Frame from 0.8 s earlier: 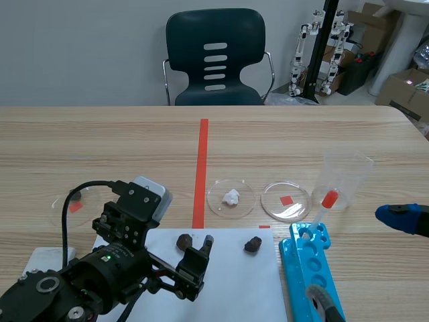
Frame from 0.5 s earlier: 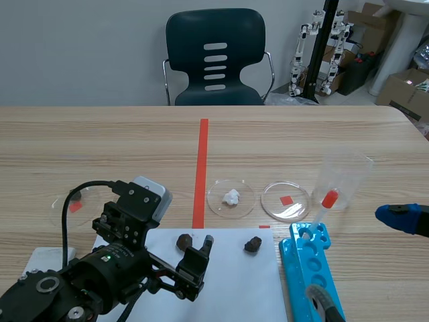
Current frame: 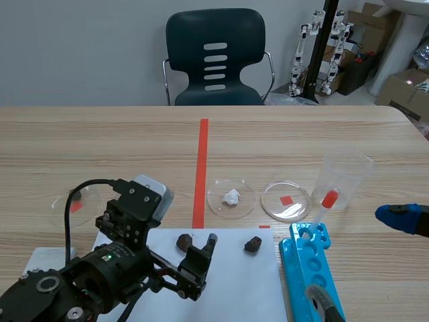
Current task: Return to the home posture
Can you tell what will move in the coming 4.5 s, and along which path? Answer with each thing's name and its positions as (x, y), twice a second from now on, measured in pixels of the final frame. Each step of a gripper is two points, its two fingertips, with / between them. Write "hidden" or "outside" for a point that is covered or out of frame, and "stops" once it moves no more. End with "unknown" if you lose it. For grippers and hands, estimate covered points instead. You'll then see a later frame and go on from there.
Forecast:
robot's left gripper: (164, 215)/(209, 237) (128, 208)/(170, 228) (74, 207)/(122, 243) (37, 186)/(93, 238) (23, 176)/(81, 230) (23, 176)/(81, 230) (23, 176)/(81, 230) (24, 179)/(82, 234) stops

